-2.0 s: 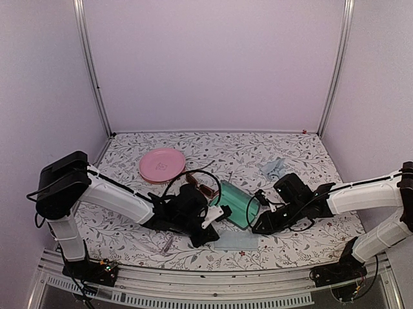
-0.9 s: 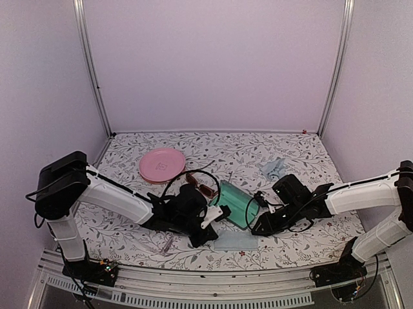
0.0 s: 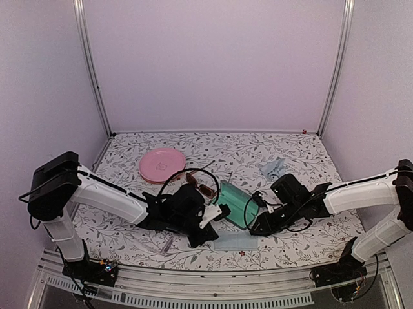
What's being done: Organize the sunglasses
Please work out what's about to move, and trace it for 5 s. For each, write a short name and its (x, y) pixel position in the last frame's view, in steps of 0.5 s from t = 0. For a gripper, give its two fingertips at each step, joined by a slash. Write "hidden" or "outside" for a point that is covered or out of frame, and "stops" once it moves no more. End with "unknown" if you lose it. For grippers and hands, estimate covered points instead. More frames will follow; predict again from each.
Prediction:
robot's left gripper: (217, 238)/(217, 238) (217, 239)/(217, 239) (218, 242)/(218, 242) (219, 244)/(219, 244) (219, 244)/(219, 244) (219, 244)/(219, 244) (219, 244)/(219, 244) (219, 246)/(219, 246) (220, 256)/(220, 256) (219, 255)/(219, 255) (216, 242)/(218, 247)
robot's right gripper: (251, 233)/(256, 232) (248, 233)/(254, 232) (248, 235)/(253, 234) (246, 235)/(252, 233) (243, 234)/(249, 233) (244, 236)/(250, 234) (245, 238)/(249, 237) (250, 235)/(251, 235) (249, 234)/(255, 233) (252, 236)/(259, 234) (252, 237)/(255, 236)

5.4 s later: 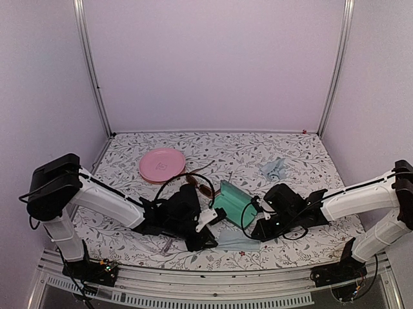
light blue cleaning cloth: (237, 241) (237, 241) (237, 241) (238, 241) (238, 245) (238, 249) stops
robot's left gripper: (213, 238)/(216, 244) (217, 240)/(218, 244) (219, 244)/(219, 244) (221, 251)/(221, 251) (220, 264)/(220, 265) (219, 259)/(218, 273) (213, 234)/(218, 248) (215, 234)/(219, 244) (217, 239)/(218, 242) stops

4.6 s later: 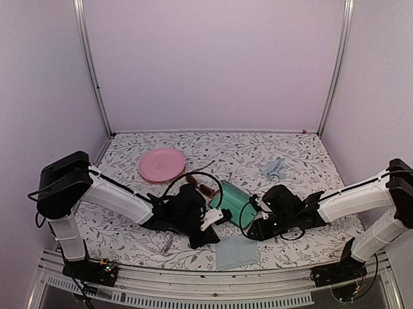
light blue cleaning cloth: (237, 252) (237, 252) (237, 251) (237, 243) (234, 235) (236, 239) (233, 256) (233, 257) (233, 250) stops
robot's left gripper: (218, 240)/(218, 240) (218, 240)/(218, 240) (217, 239)/(217, 239) (219, 229)/(219, 229) (220, 223)/(220, 223) (223, 230)/(223, 230) (222, 254)/(222, 254) (217, 252)/(217, 252) (214, 235)/(214, 235) (214, 230)/(214, 230) (216, 236)/(216, 236)
robot's right gripper: (248, 235)/(254, 233) (249, 236)/(251, 236) (250, 234)/(251, 234) (252, 227)/(252, 227) (251, 222)/(251, 222) (248, 226)/(248, 226) (245, 249)/(245, 249) (251, 243)/(251, 243) (254, 230)/(254, 230) (251, 224)/(251, 224) (248, 231)/(248, 231)

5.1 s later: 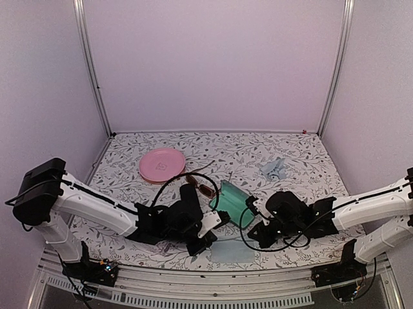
robot's left gripper: (215, 238)/(215, 238) (215, 244)/(215, 244) (215, 247)/(215, 247) (215, 250)/(215, 250) (214, 253)/(214, 253) (214, 254)/(215, 258) (214, 258)/(216, 264) (211, 254)/(214, 266) (207, 225)/(215, 238) (205, 196)/(216, 204) (208, 194)/(219, 201)
robot's right gripper: (249, 234)/(249, 234) (248, 239)/(248, 239) (249, 245)/(249, 245) (250, 248)/(250, 248) (249, 249)/(249, 249) (247, 253)/(249, 252) (246, 258)/(249, 255) (250, 250)/(257, 246) (252, 233)/(261, 230) (253, 221)/(264, 220) (255, 214)/(264, 214)

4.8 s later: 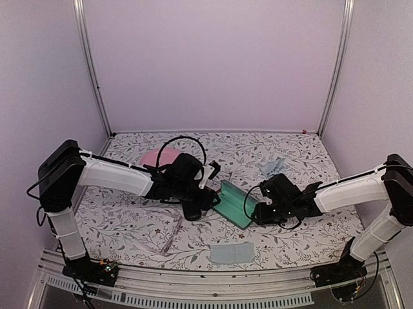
open green glasses case: (235, 204) (236, 205) (236, 205) (236, 205) (236, 205) (236, 205) (236, 207) (235, 212) stops
robot's left gripper: (207, 194)/(219, 201) (208, 199)/(219, 206) (212, 201)/(223, 207) (207, 202)/(219, 208) (202, 205)/(214, 212) (208, 207)/(219, 213) (213, 209)/(222, 215) (210, 217)/(220, 223) (197, 215)/(211, 224) (199, 230)/(210, 240) (205, 237)/(214, 247)
robot's right gripper: (252, 216)/(262, 216) (257, 205)/(265, 206) (255, 206)/(264, 206) (256, 204)/(266, 204) (257, 207)/(267, 207) (256, 211)/(265, 211) (253, 216)/(259, 216) (251, 220)/(259, 220) (256, 225)/(267, 224) (246, 241)/(255, 238) (245, 244)/(252, 241)

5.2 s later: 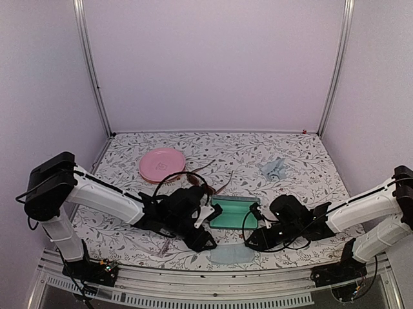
light blue cleaning cloth: (232, 253) (232, 253) (232, 253) (233, 251) (233, 249) (236, 227) (234, 223) (233, 220) stops
robot's left gripper: (207, 239)/(215, 247) (211, 243)/(216, 249) (213, 246)/(215, 249) (214, 249)/(214, 249) (216, 244)/(216, 244) (221, 219)/(221, 219) (217, 215)/(217, 215) (216, 210)/(216, 210) stops
robot's right gripper: (245, 244)/(252, 242) (247, 245)/(252, 243) (247, 245)/(251, 244) (248, 245)/(249, 245) (249, 240)/(250, 240) (252, 220)/(252, 220) (250, 214)/(250, 214) (249, 212)/(249, 212) stops

